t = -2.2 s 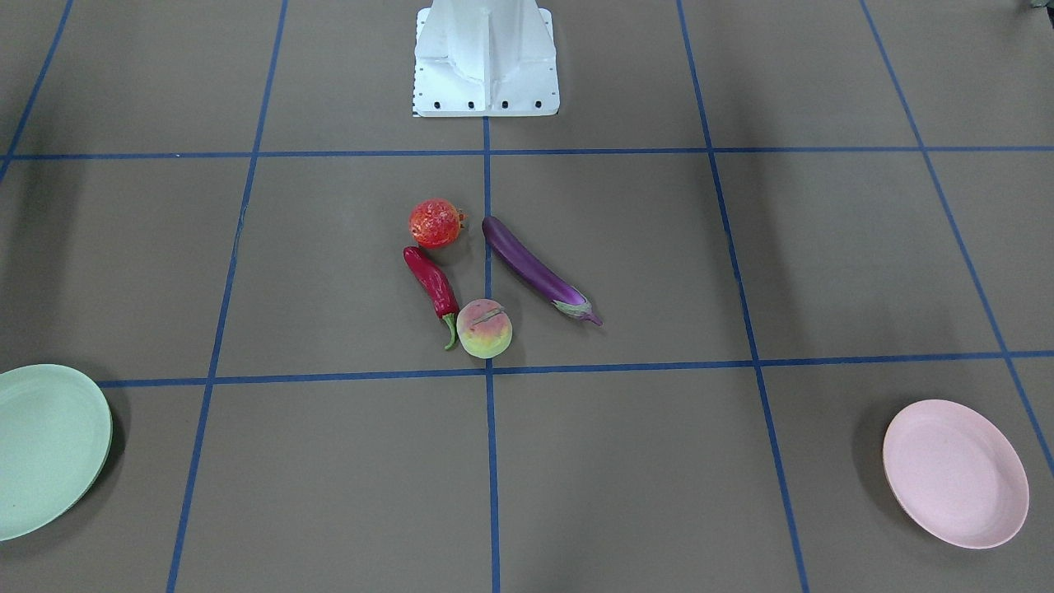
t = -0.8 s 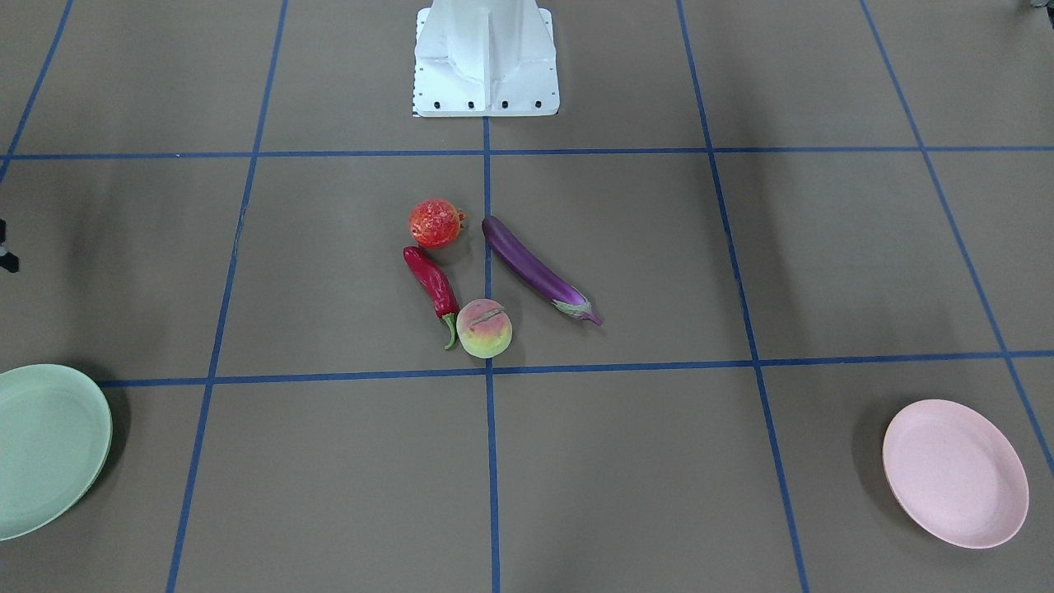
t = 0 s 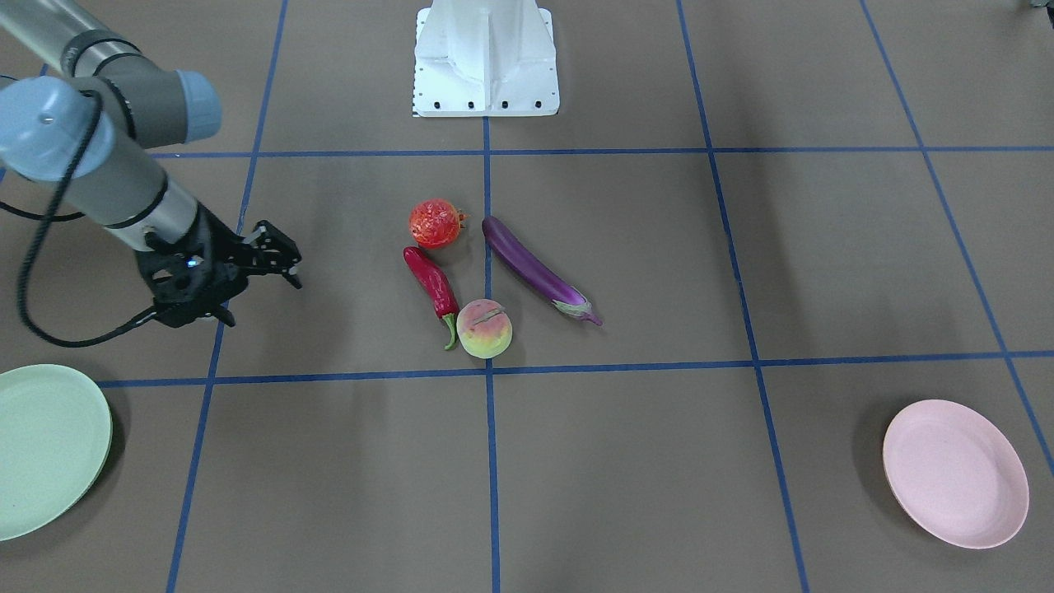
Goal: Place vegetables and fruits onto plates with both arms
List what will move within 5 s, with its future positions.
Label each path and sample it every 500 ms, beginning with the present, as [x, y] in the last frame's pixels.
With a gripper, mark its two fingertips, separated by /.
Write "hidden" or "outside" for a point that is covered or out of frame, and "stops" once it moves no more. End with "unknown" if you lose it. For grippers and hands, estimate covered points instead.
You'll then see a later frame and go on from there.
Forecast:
yellow-pink peach: [484, 328] [484, 328] [484, 328] [484, 328] [485, 329] [485, 332] [463, 352] [333, 407] [133, 448] hidden hidden
robot's right gripper: [294, 288]/[232, 323] [413, 304]/[351, 333] [505, 317]/[446, 339] [515, 323]/[459, 344] [509, 325]/[455, 346] [505, 328]/[459, 346] [501, 339]/[454, 359] [375, 393]/[322, 429] [95, 420]/[35, 470] outside outside

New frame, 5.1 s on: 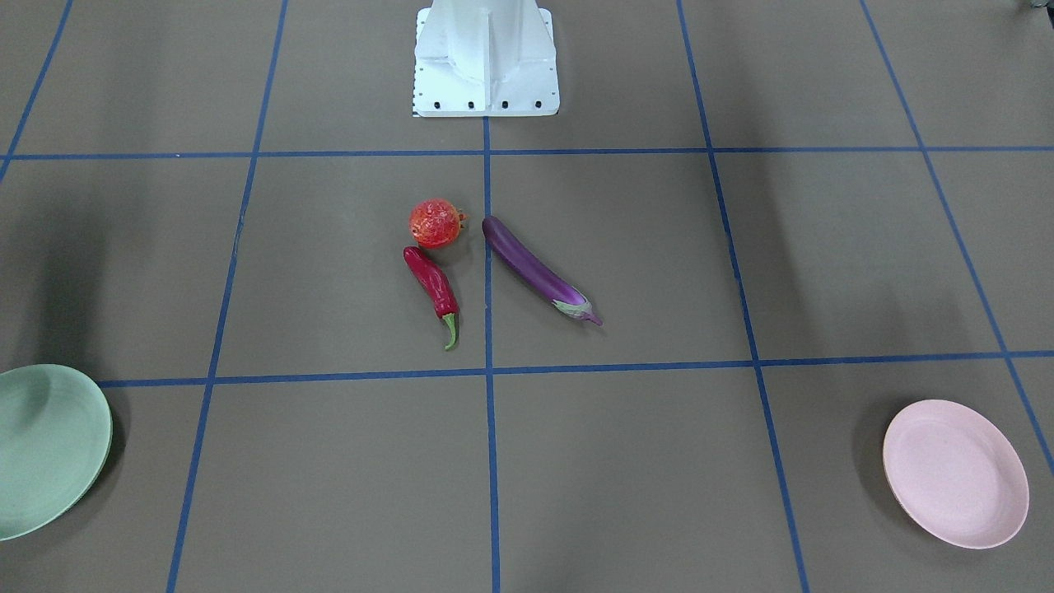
red pomegranate: [435, 224] [435, 224] [435, 224] [435, 224] [435, 224] [435, 224] [435, 224] [434, 225] [432, 225] [426, 232] [380, 279]
robot's right gripper: outside [12, 404]/outside [36, 397]/outside [166, 345]/[93, 387] [329, 283]/[261, 314] [425, 238]/[363, 255] [455, 218]/[398, 227] [468, 216]/[413, 224] [460, 219]/[406, 229] [456, 221]/[411, 230] [406, 267]/[354, 283]

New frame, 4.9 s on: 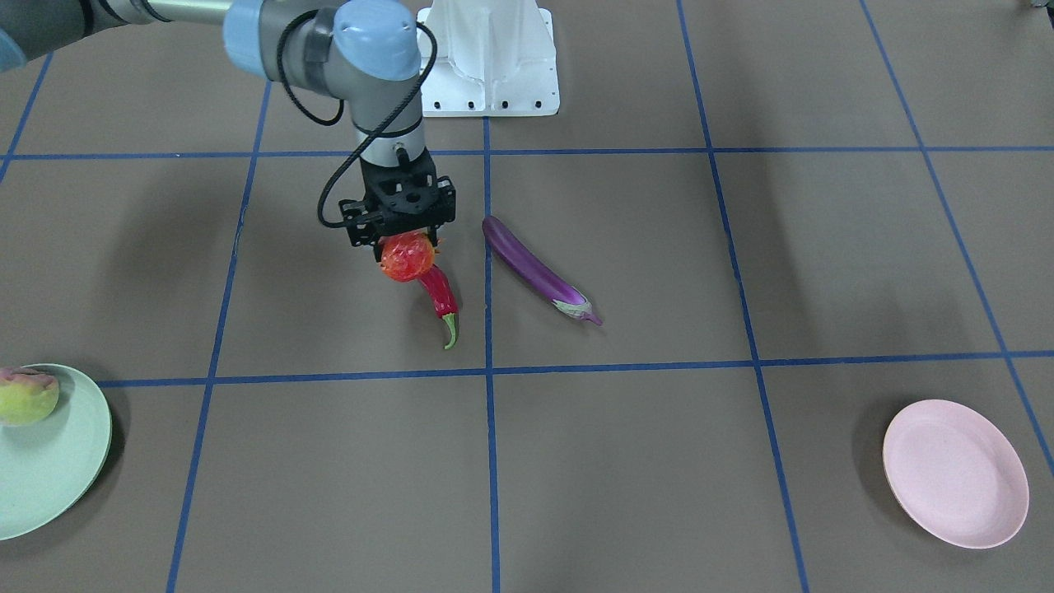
red pomegranate: [407, 255] [265, 352] [112, 442] [55, 465] [50, 450] [46, 440] stops
robot's left gripper: outside outside outside outside outside outside [986, 239]/[920, 221] [767, 242]/[712, 240] [627, 237]/[578, 254] [550, 255]/[506, 280] [526, 260]/[503, 273]
robot's right gripper: [427, 249]/[378, 263] [304, 364]/[247, 390] [135, 446]/[73, 482] [64, 442]/outside [79, 428]/[1, 458] outside outside outside stops

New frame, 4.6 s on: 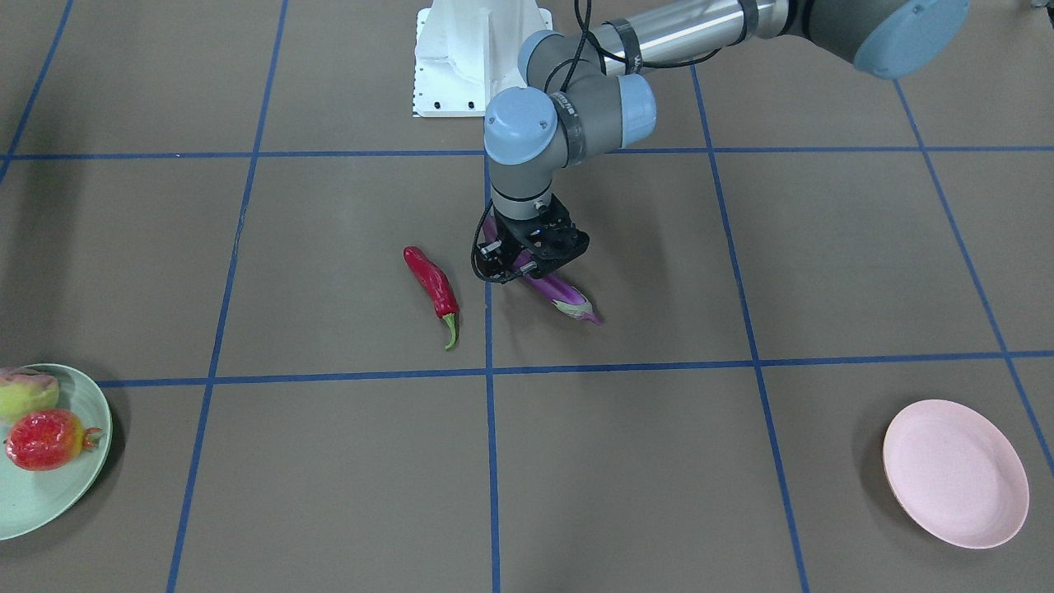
purple eggplant: [538, 272] [550, 280] [613, 309] [760, 375] [840, 419] [920, 462] [954, 482] stops
robot's left gripper: [545, 255]/[502, 280] [525, 261]/[506, 273] [585, 269]/[562, 277] [792, 343]/[762, 343] [965, 442]/[934, 434] [994, 460]/[955, 451] [969, 455]/[897, 442] [824, 395]/[757, 397] [593, 315]/[534, 328] [476, 285]/[421, 300] [458, 282]/[416, 295]

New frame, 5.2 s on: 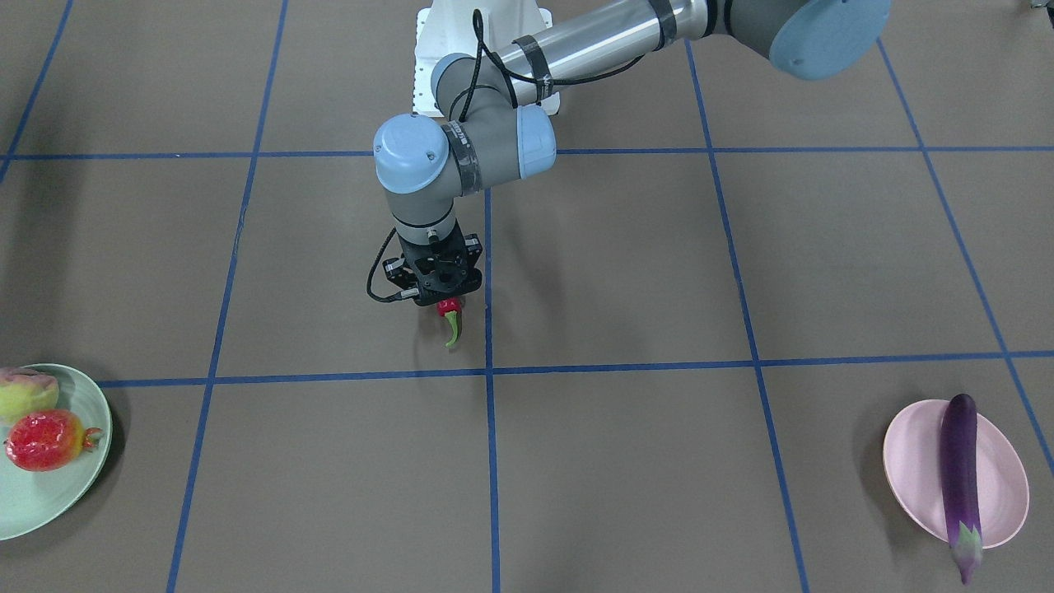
red chili pepper: [436, 288] [461, 310] [598, 368] [795, 445] [851, 461] [902, 474] [922, 479] stops
robot's left gripper: [453, 285]/[425, 293] [466, 296]/[445, 301] [583, 369]/[560, 370] [807, 450]/[782, 445] [952, 493]/[924, 487] [998, 495]/[938, 481] [1030, 447]/[954, 428] outside outside outside outside

